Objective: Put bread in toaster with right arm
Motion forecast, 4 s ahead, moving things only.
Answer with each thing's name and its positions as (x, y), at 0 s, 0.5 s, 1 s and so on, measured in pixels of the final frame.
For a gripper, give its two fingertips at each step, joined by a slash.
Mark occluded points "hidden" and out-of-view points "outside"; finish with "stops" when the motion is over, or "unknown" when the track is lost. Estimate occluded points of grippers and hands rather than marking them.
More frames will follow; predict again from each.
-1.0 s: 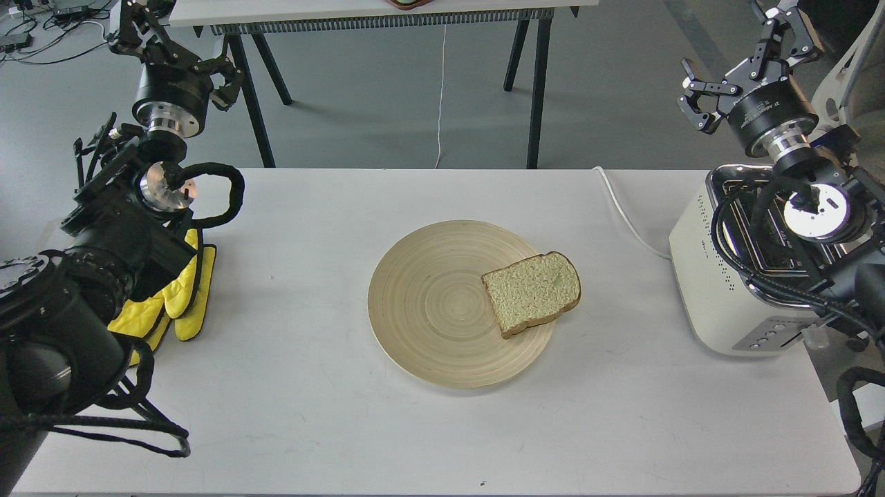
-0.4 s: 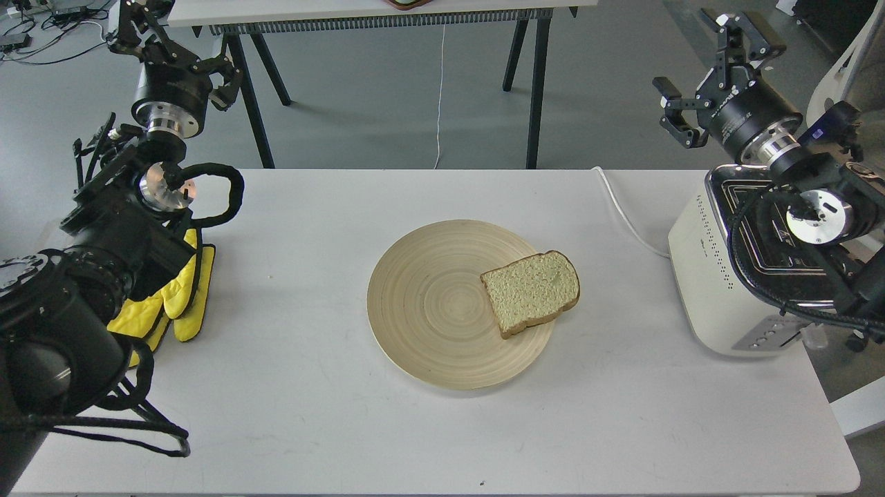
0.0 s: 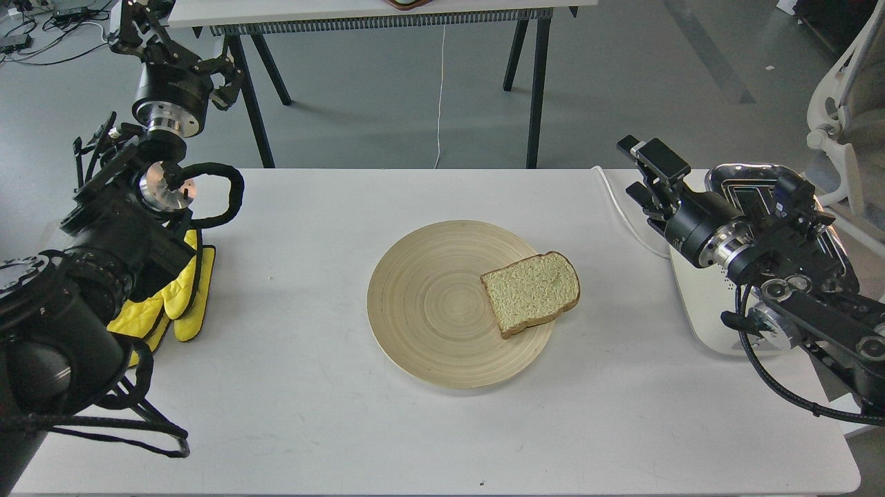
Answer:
slice of bread: (531, 293) (531, 293) (530, 289) (528, 283) (681, 175) (805, 186) (798, 207) (767, 222) hidden
robot's right gripper: (627, 143)/(635, 183) (586, 249)/(604, 272) (565, 282)/(574, 291) (564, 272)/(565, 274) (706, 149)/(707, 150) outside (826, 189)/(845, 195) (780, 112)/(816, 139) outside/(696, 54)

